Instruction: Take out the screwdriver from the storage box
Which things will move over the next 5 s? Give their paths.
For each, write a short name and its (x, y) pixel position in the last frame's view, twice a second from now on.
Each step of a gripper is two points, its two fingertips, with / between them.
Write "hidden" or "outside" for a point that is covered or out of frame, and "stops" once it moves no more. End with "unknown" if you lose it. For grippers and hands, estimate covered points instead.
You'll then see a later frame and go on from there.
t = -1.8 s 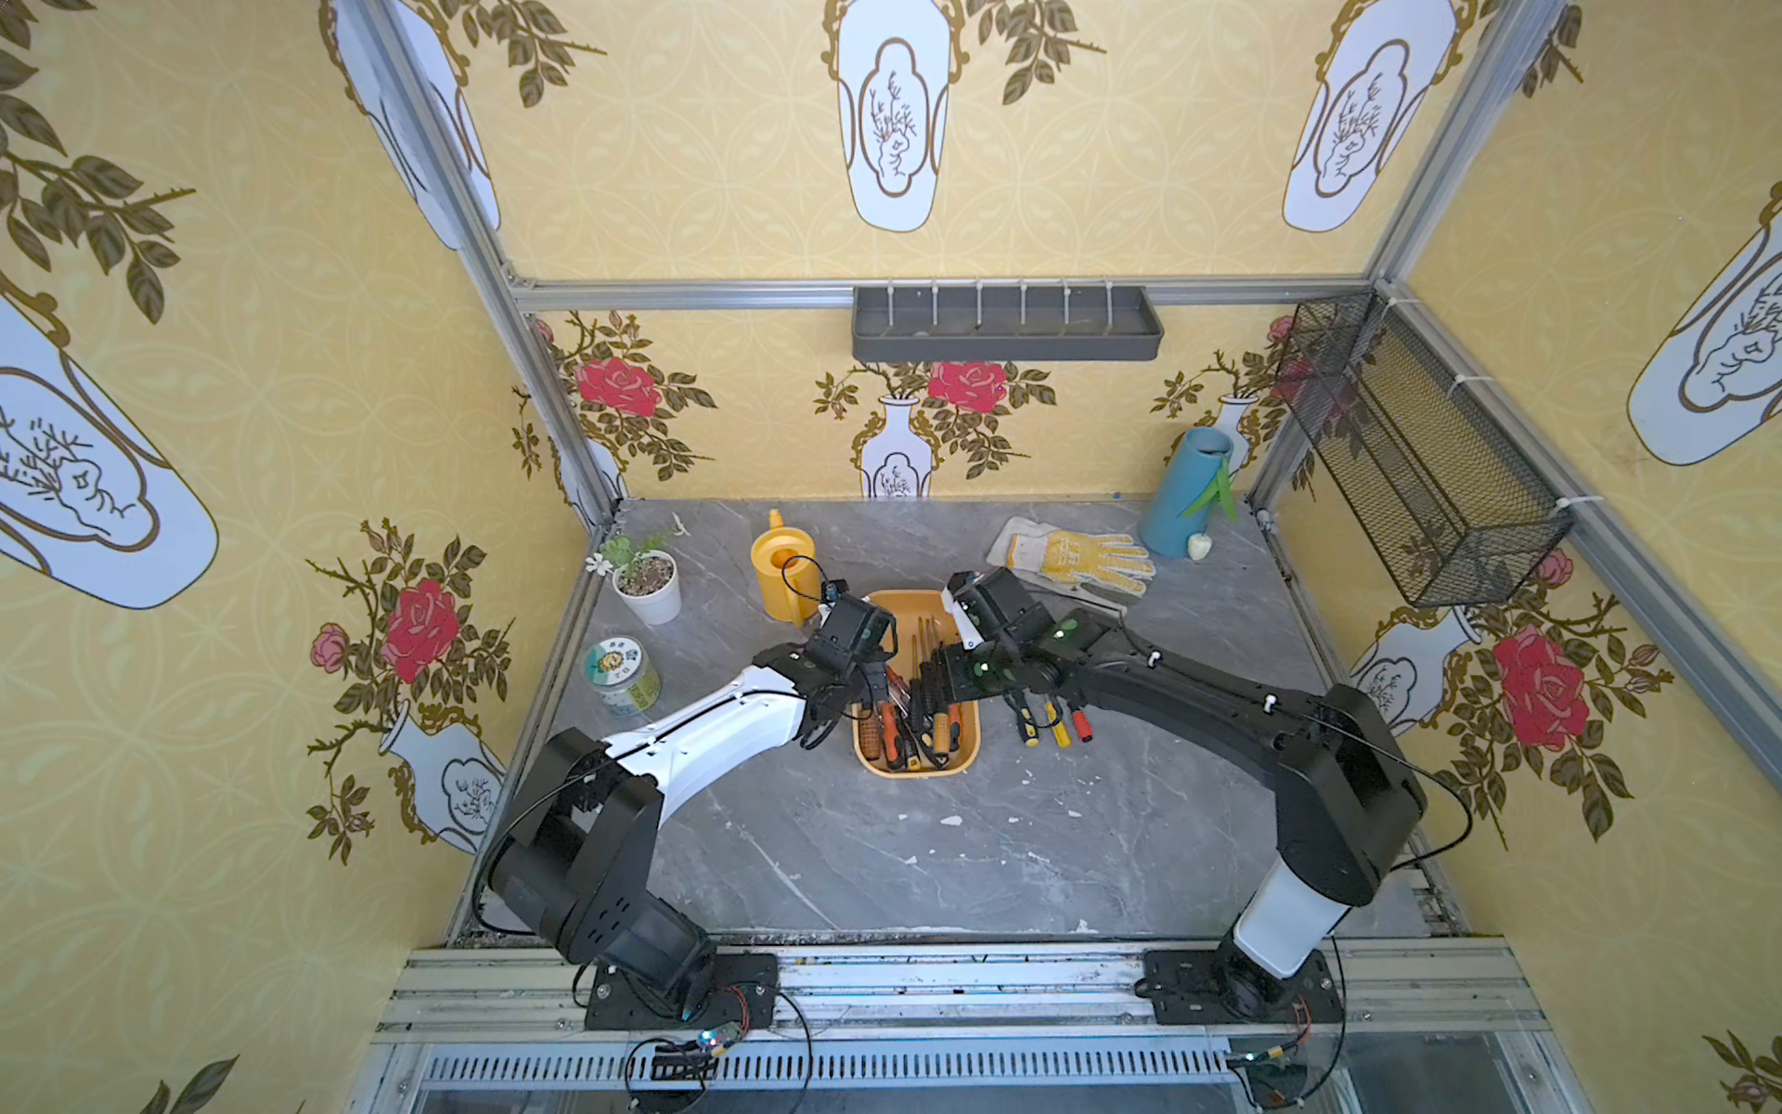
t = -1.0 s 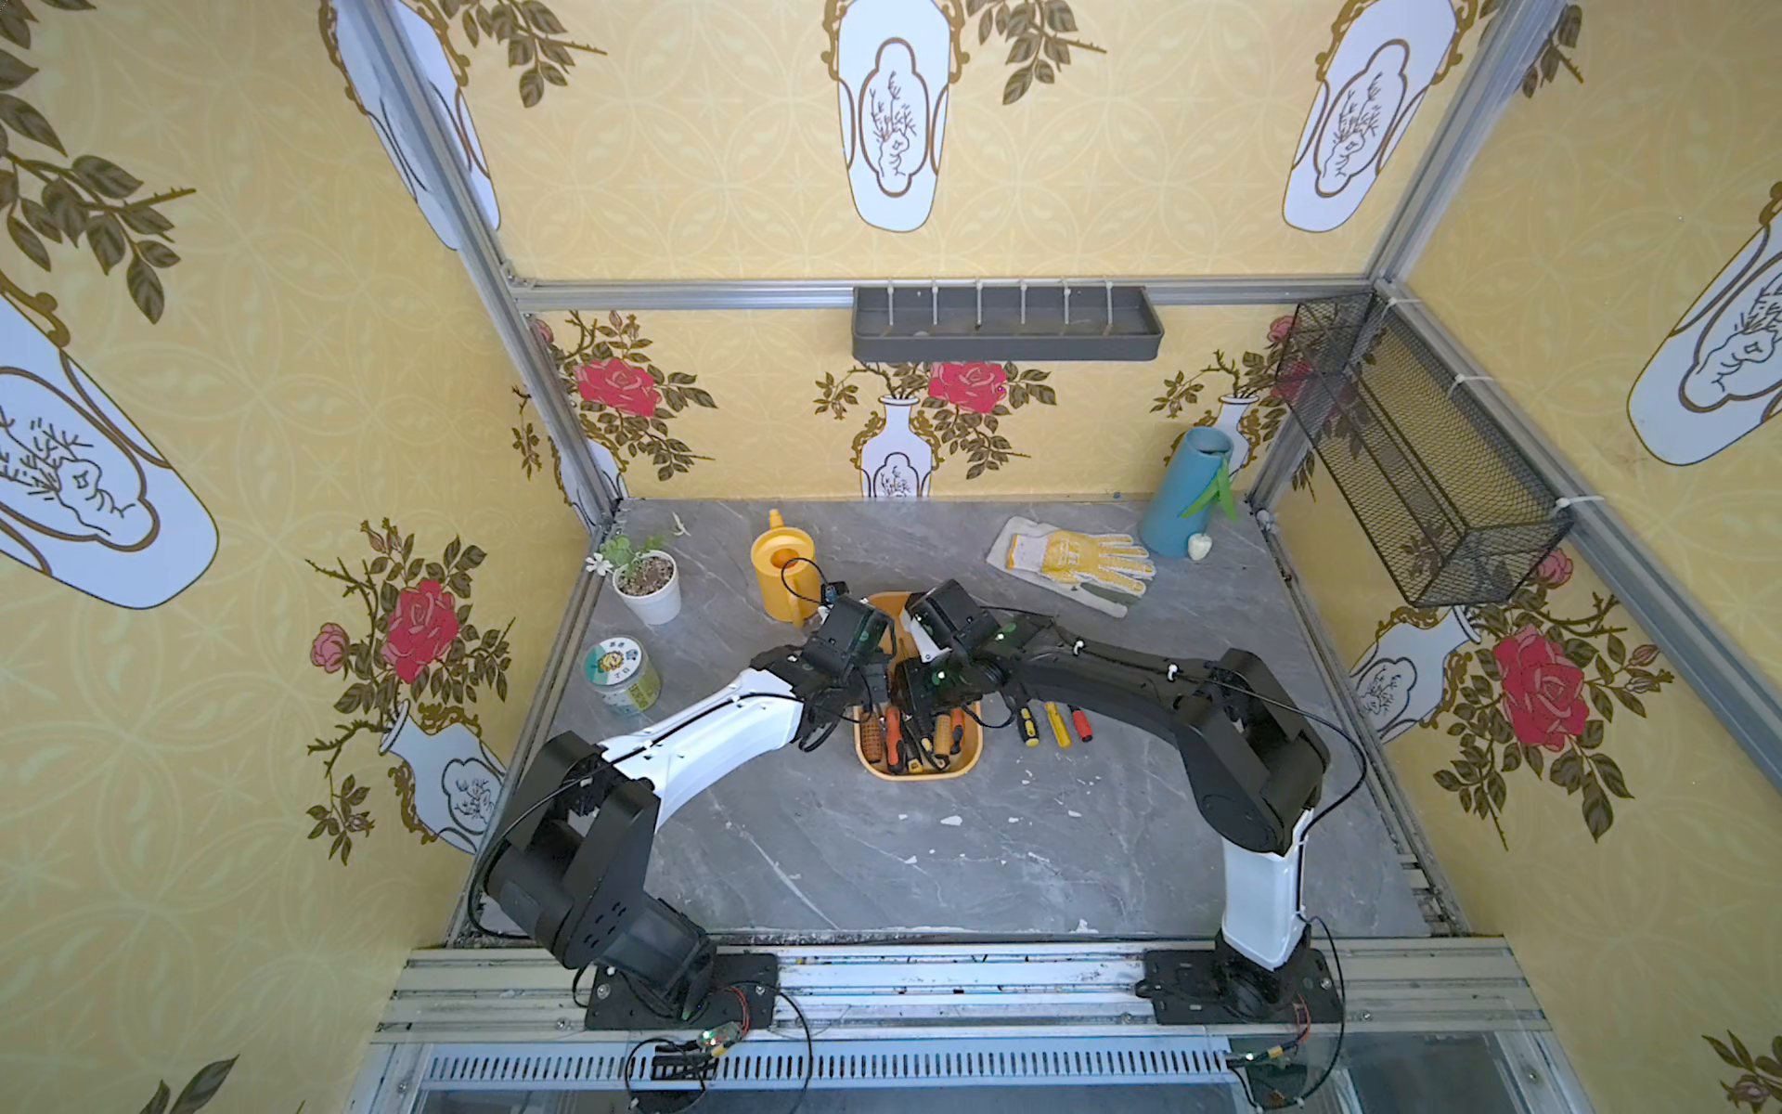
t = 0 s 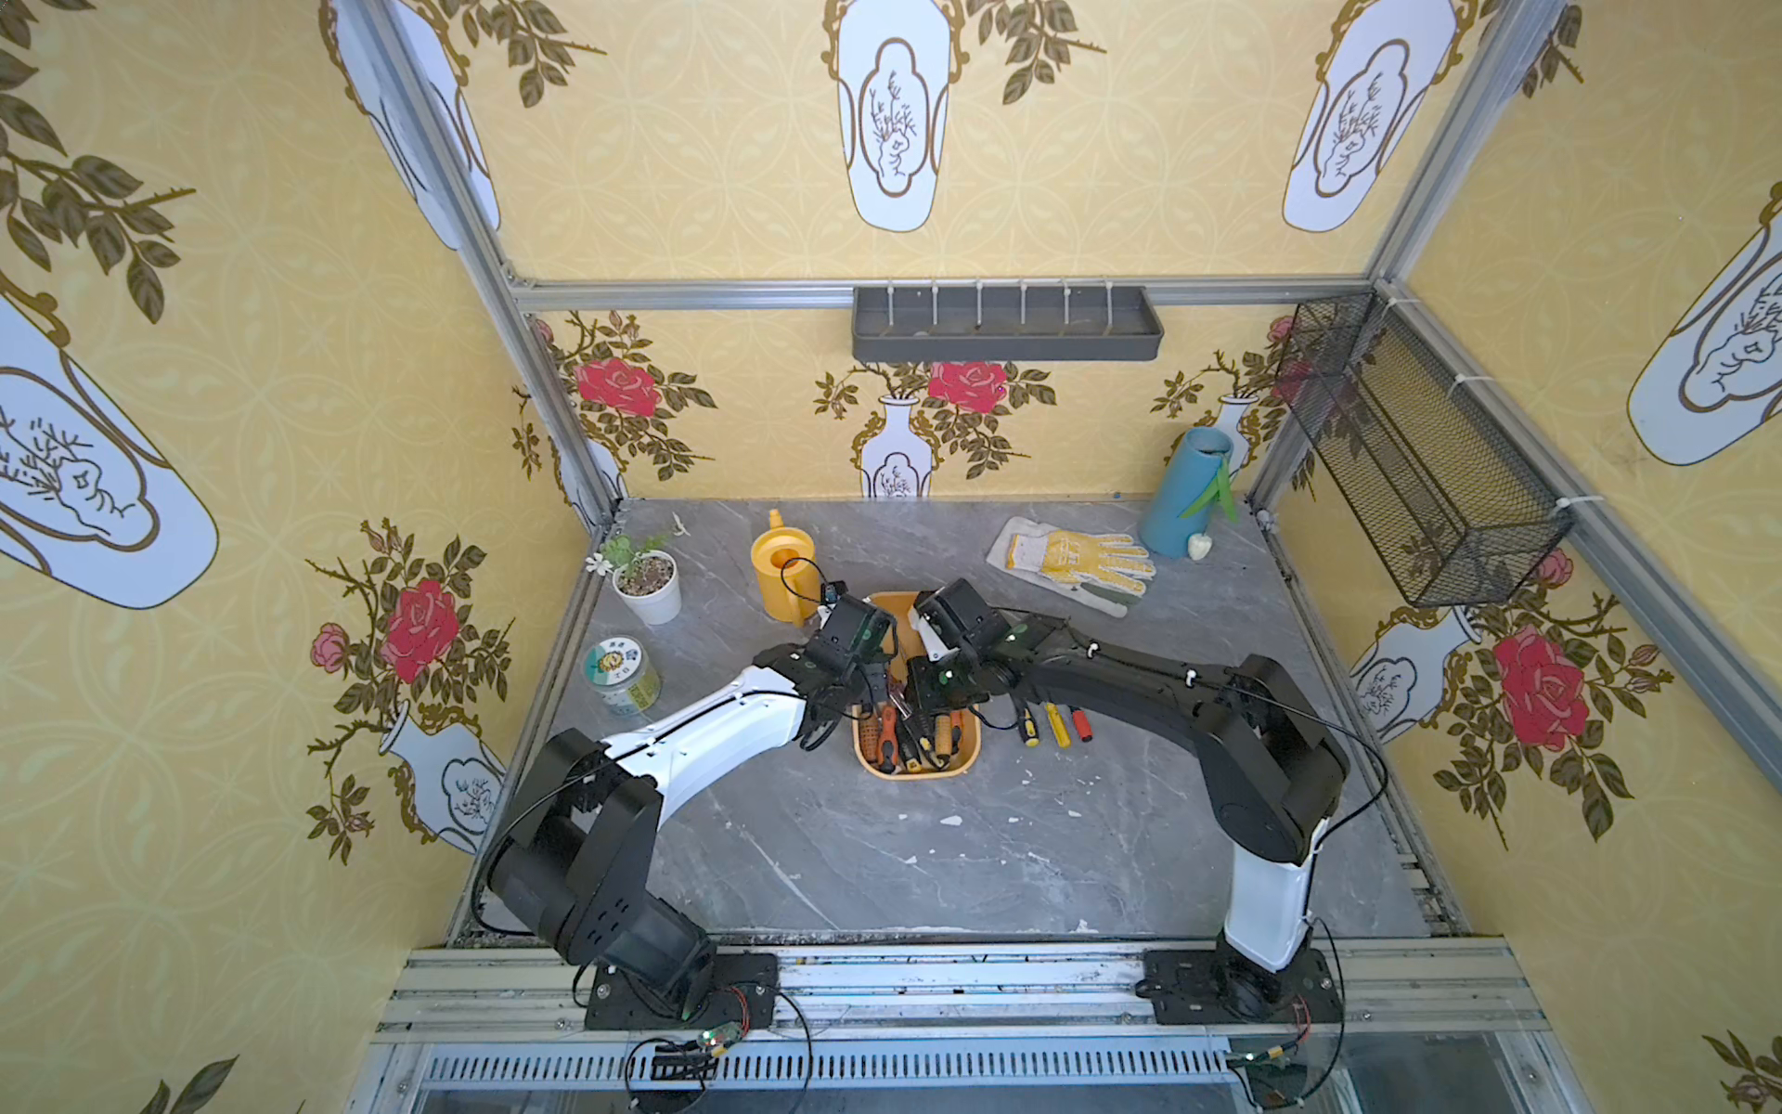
small black screwdriver: (916, 707) (952, 681) (984, 682) (994, 698) (994, 704) (999, 705) (1002, 707) (1002, 707) (1002, 707) hidden hidden
robot's right gripper: (907, 695)/(915, 695) (923, 670)/(931, 669) (979, 659)/(988, 659) (984, 699)/(993, 698) (986, 704)/(995, 703) (994, 709)/(1004, 708) (986, 708)/(1010, 705) (981, 679)/(1008, 677) (952, 676)/(980, 672) (910, 721)/(937, 717) (909, 737)/(938, 734)

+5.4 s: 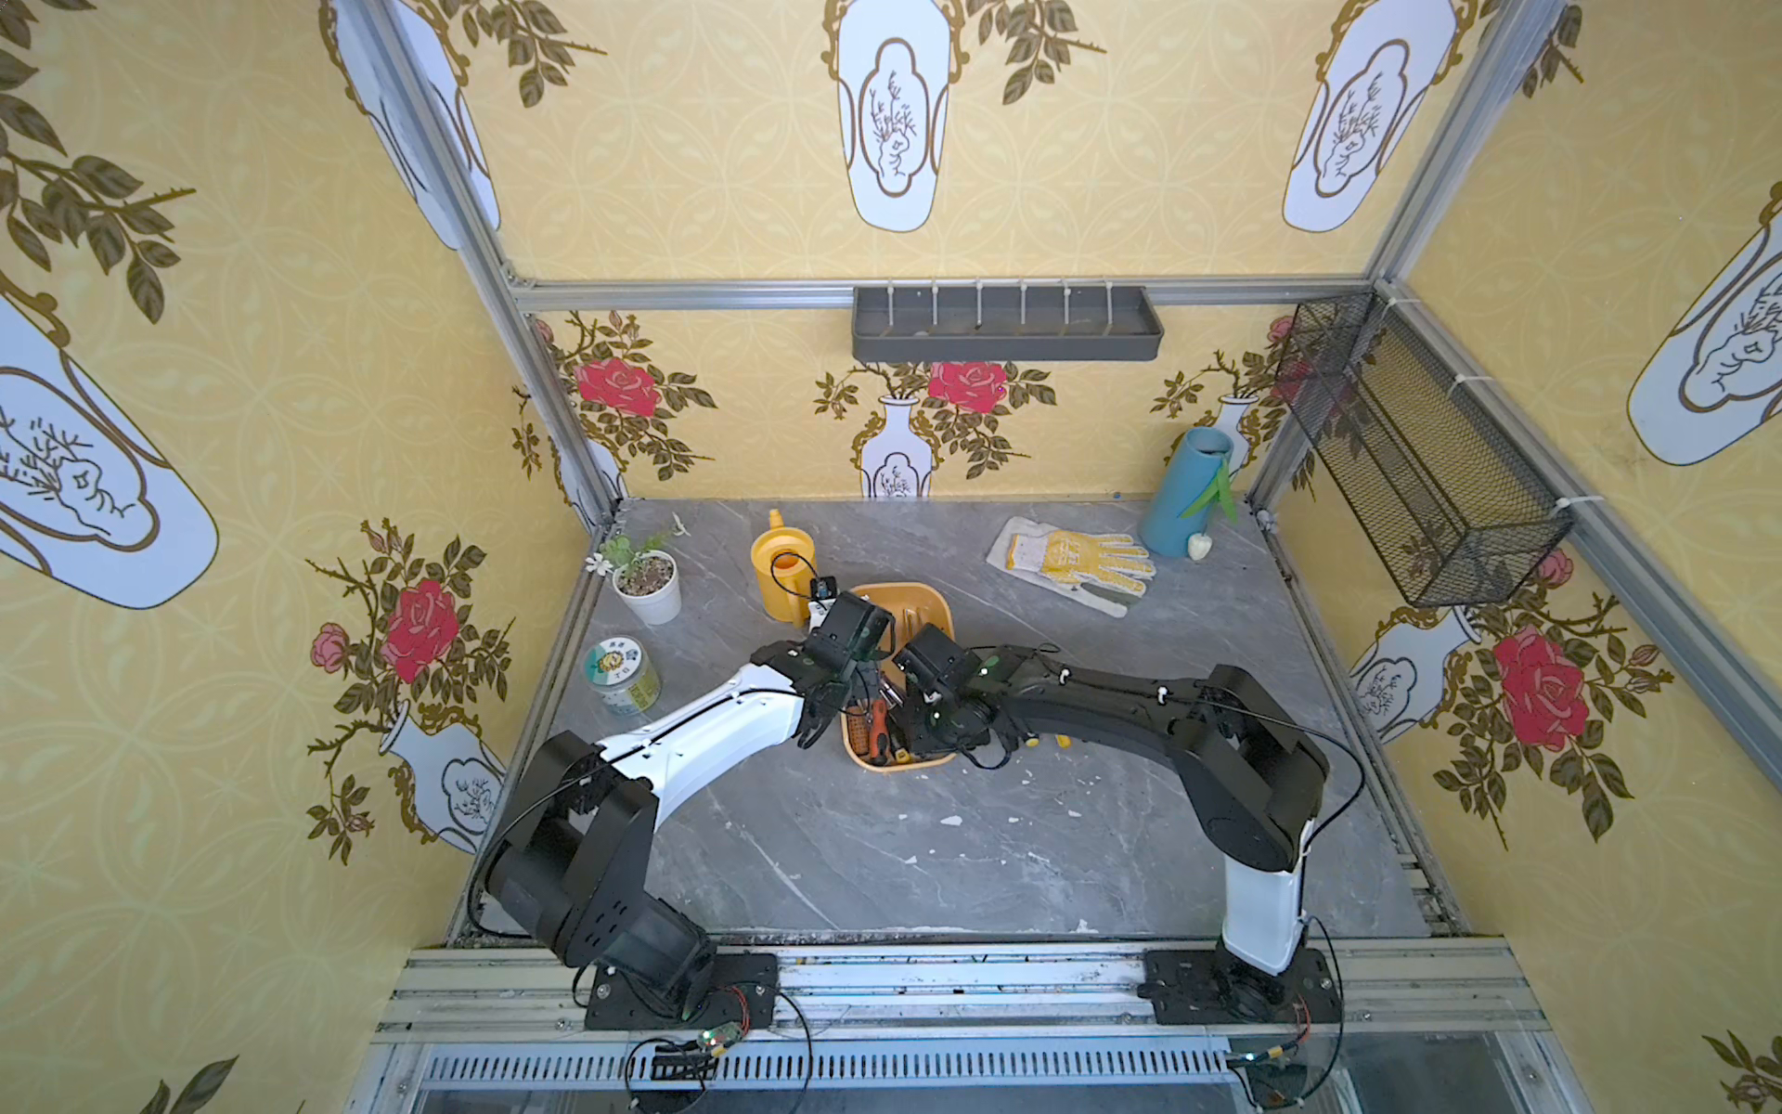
orange-handled screwdriver: (922, 693) (916, 687) (913, 680) (925, 654) (986, 652) (977, 680) (977, 694) stops
robot's right gripper: (912, 739)/(933, 737) (917, 735)/(929, 733) (912, 724)/(926, 722) (927, 694)/(942, 692) (982, 692)/(997, 691) (974, 725)/(988, 723) (972, 737)/(986, 736) (973, 741)/(991, 739) (961, 741)/(996, 735) (957, 719)/(1005, 711) (933, 689)/(977, 681)

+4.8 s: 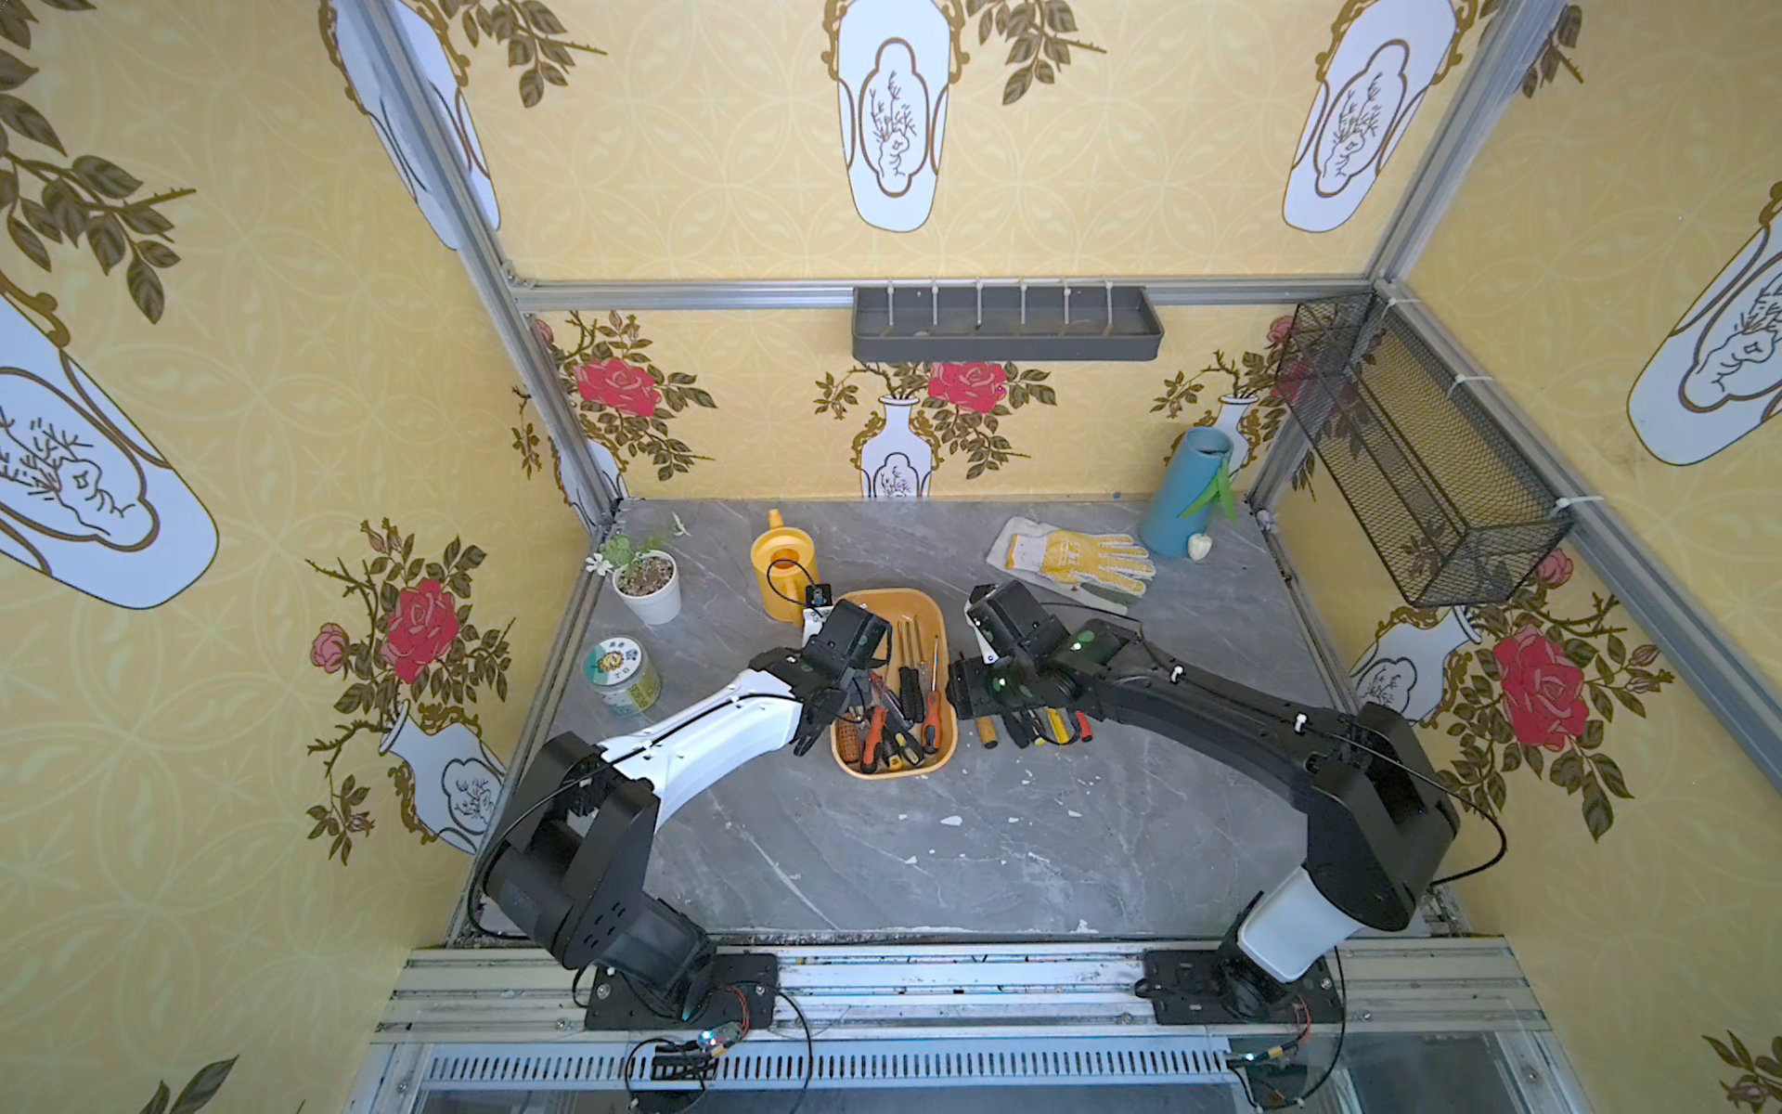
red and black screwdriver: (877, 724) (879, 724) (880, 724) (878, 724) (881, 722) (890, 709) (925, 684) (957, 682) (961, 696) stops
robot's right gripper: (948, 694)/(995, 686) (899, 709)/(937, 703) (877, 729)/(903, 730) (856, 739)/(880, 743) (872, 740)/(880, 741) (869, 731)/(882, 733) (902, 698)/(915, 699) (960, 689)/(974, 687) (951, 711)/(965, 708) (952, 724)/(966, 722) (956, 727)/(982, 723)

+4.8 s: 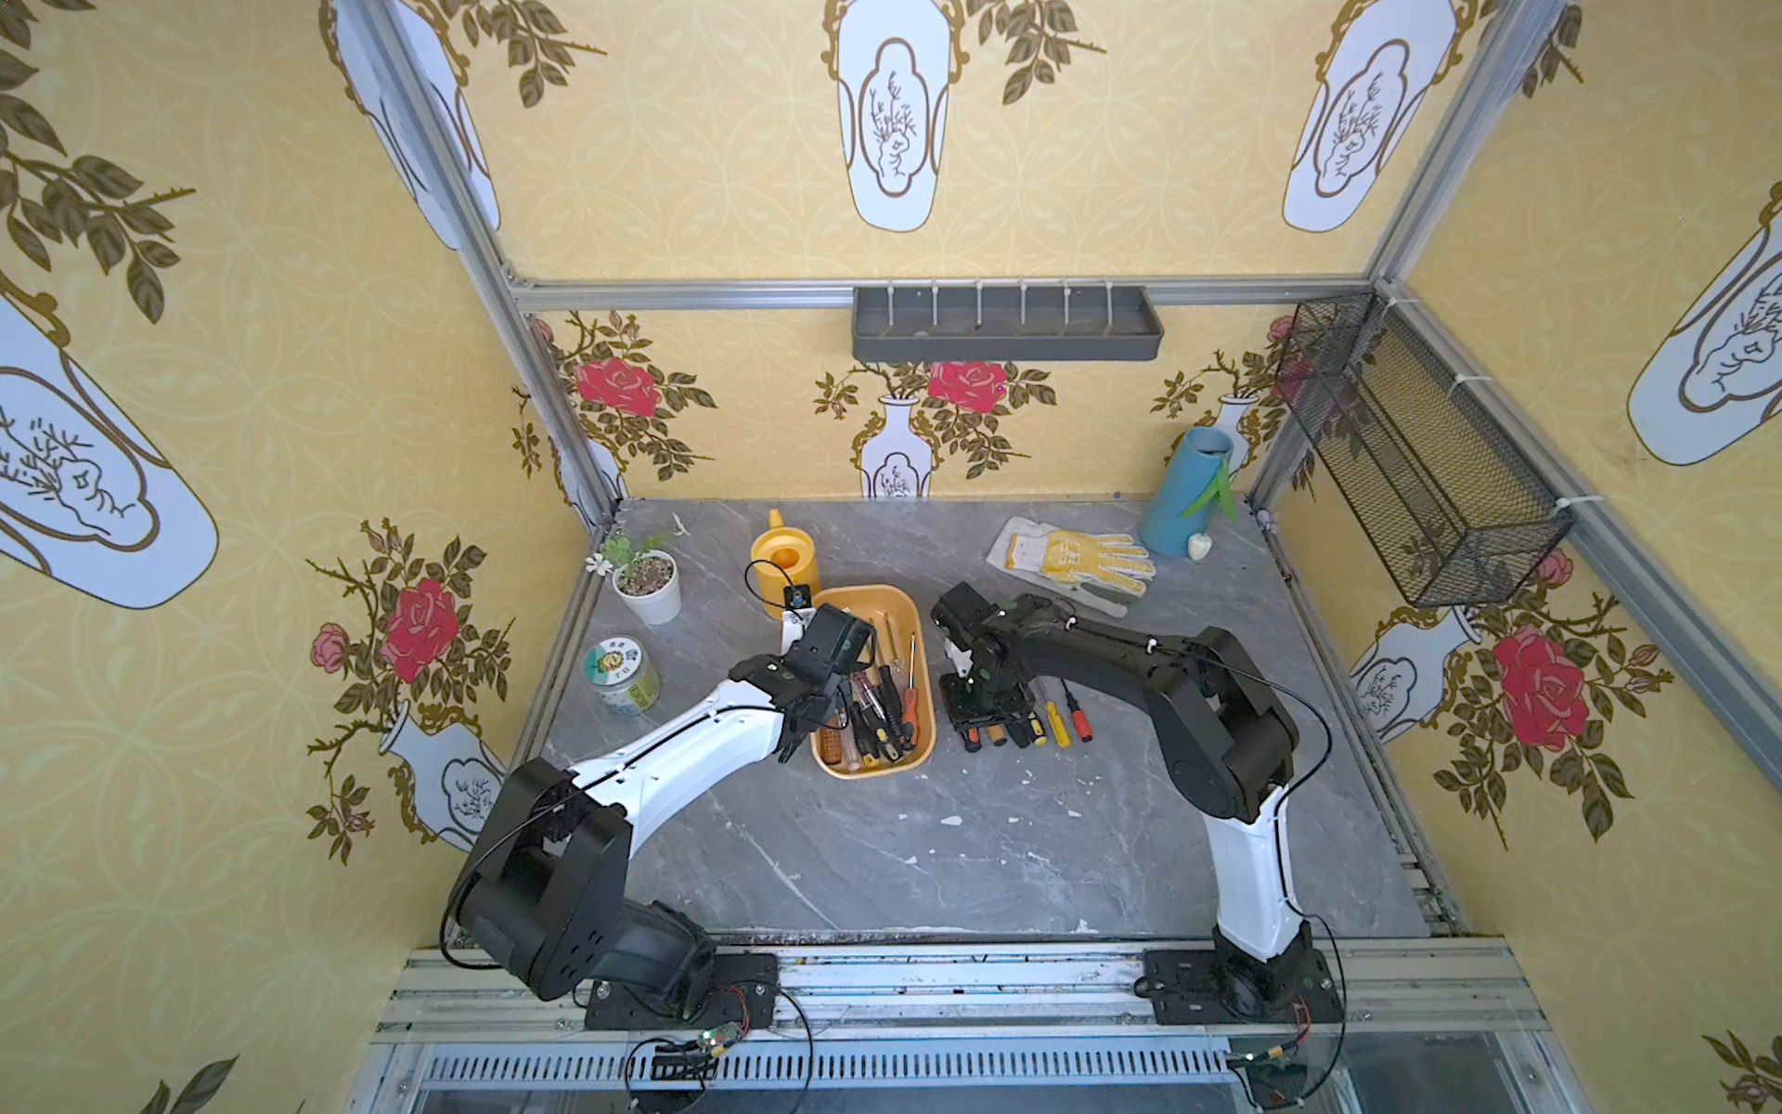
large black screwdriver: (888, 680) (888, 680) (891, 682) (895, 683) (900, 685) (903, 685) (905, 685) (906, 683) (915, 672) (937, 662) (943, 674)
robot's right gripper: (958, 726)/(973, 724) (955, 726)/(986, 720) (947, 687)/(979, 682) (912, 685)/(938, 678) (889, 700)/(909, 694) (895, 697)/(911, 693) (896, 697)/(914, 693) (898, 700)/(909, 698) (908, 689)/(917, 688) (917, 671)/(927, 670) (950, 661)/(959, 661)

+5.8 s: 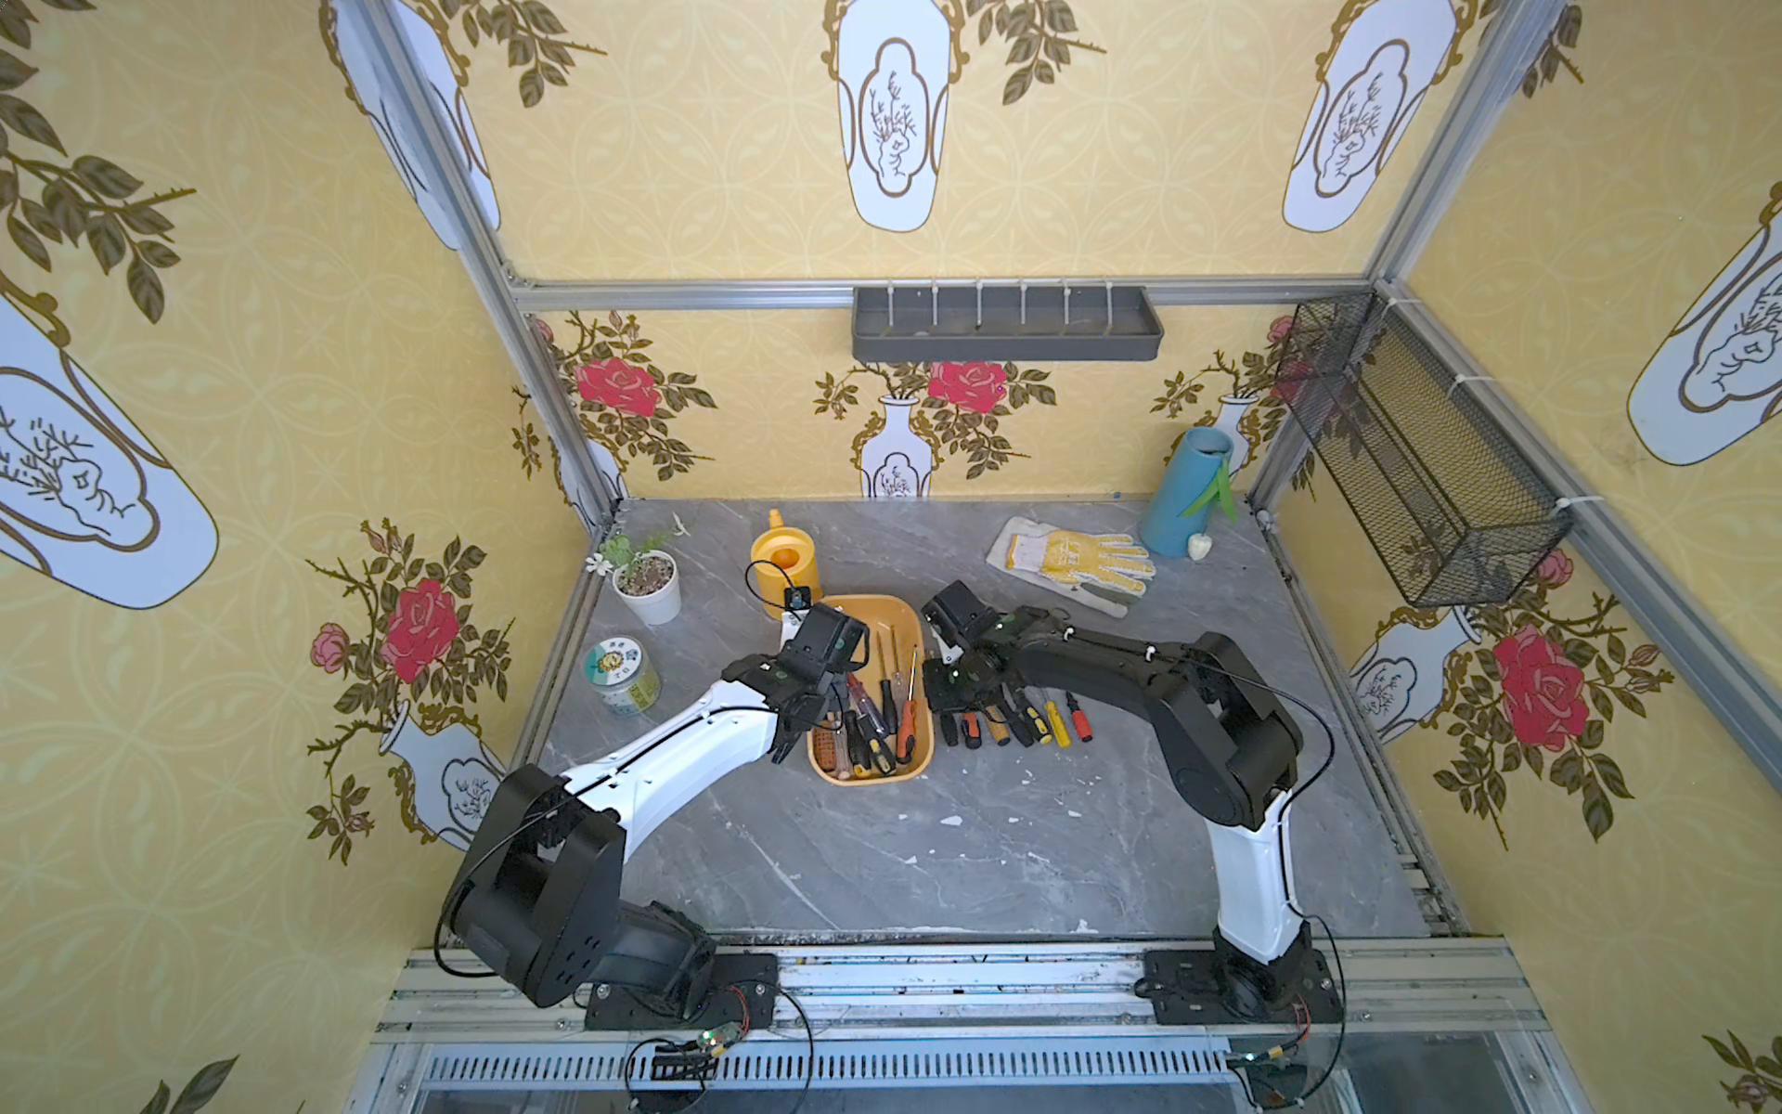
blue and red screwdriver: (860, 696) (860, 696) (862, 696) (865, 697) (875, 700) (880, 702) (885, 699) (880, 696) (894, 688) (905, 672) (948, 662)
robot's right gripper: (934, 702)/(943, 701) (932, 705)/(956, 703) (935, 689)/(964, 687) (917, 667)/(944, 663) (890, 688)/(914, 681) (879, 697)/(901, 690) (873, 703)/(895, 696) (871, 705)/(886, 702) (884, 698)/(894, 696) (888, 673)/(898, 672) (935, 649)/(945, 649)

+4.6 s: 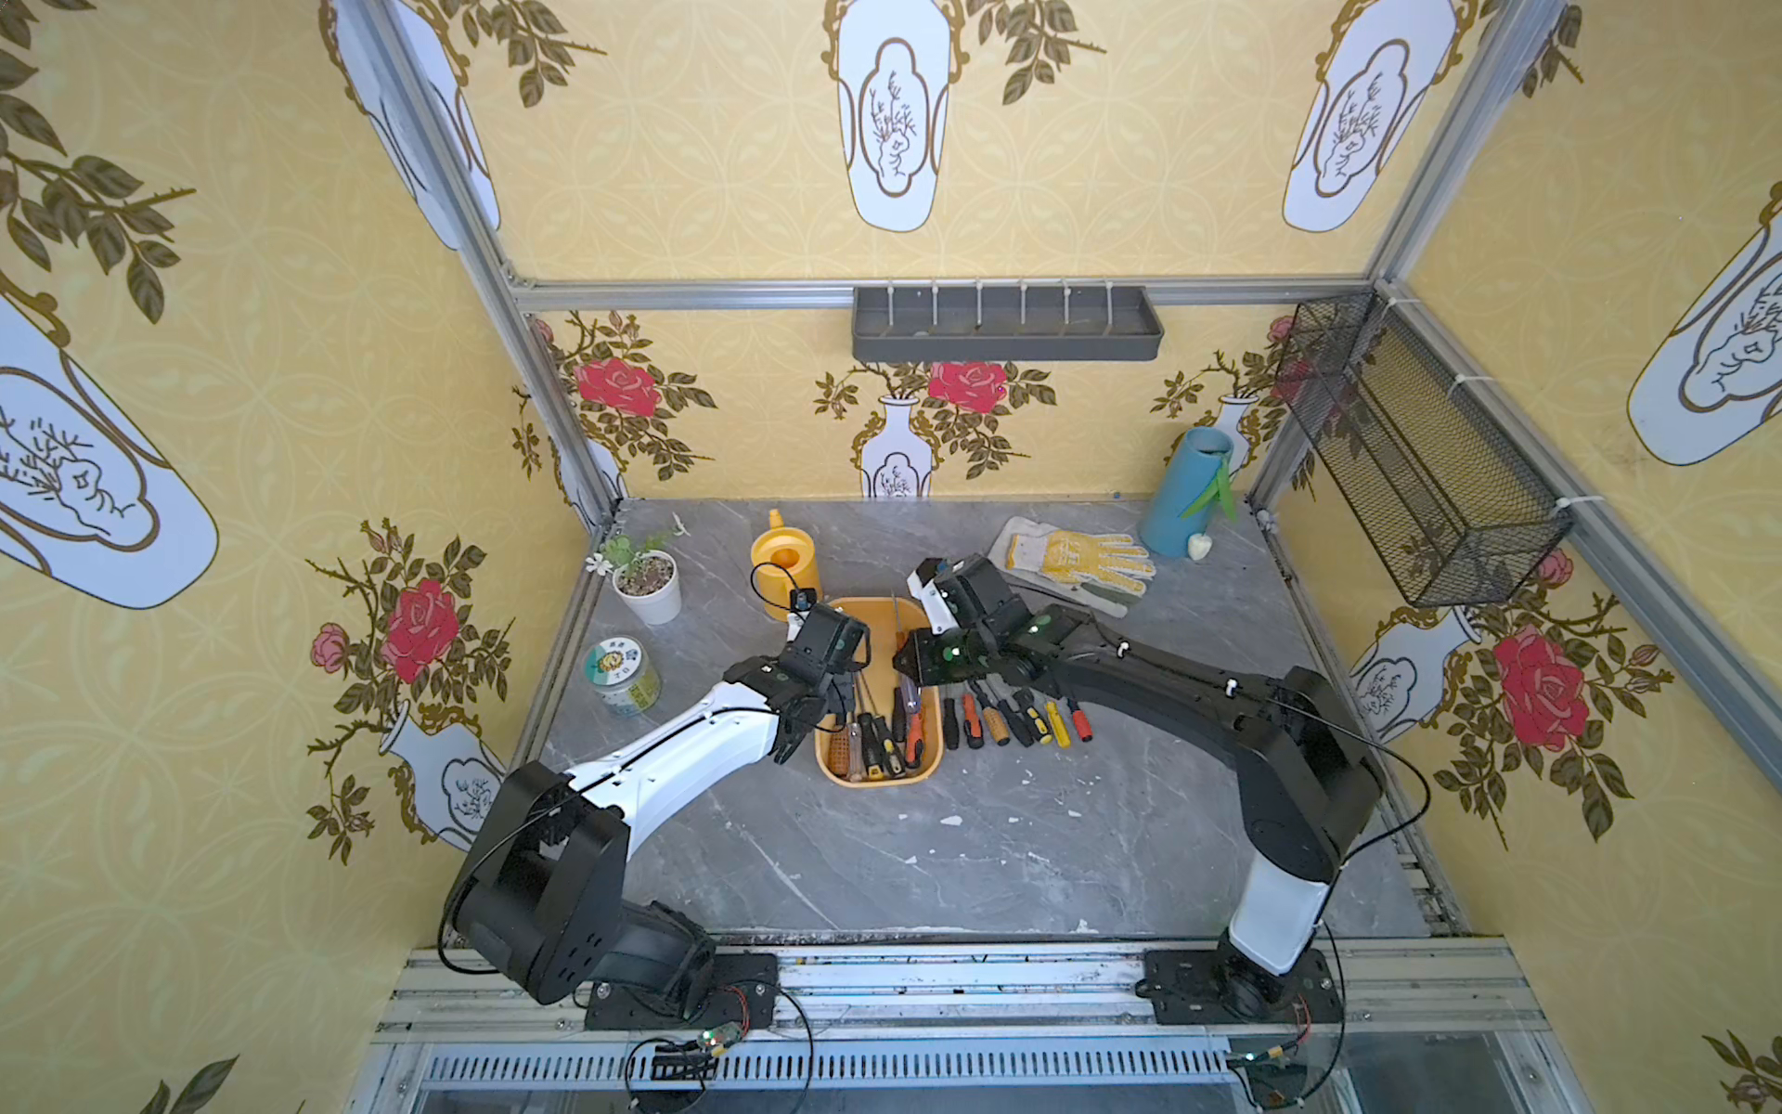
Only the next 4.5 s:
blue and red screwdriver: (908, 668) (958, 660) (975, 691) (978, 700) stops
robot's right gripper: (895, 663)/(904, 661) (940, 660)/(951, 659) (968, 692)/(980, 690) (971, 701)/(990, 697) (969, 687)/(990, 684) (929, 669)/(950, 666) (882, 712)/(900, 707) (869, 719)/(886, 714) stops

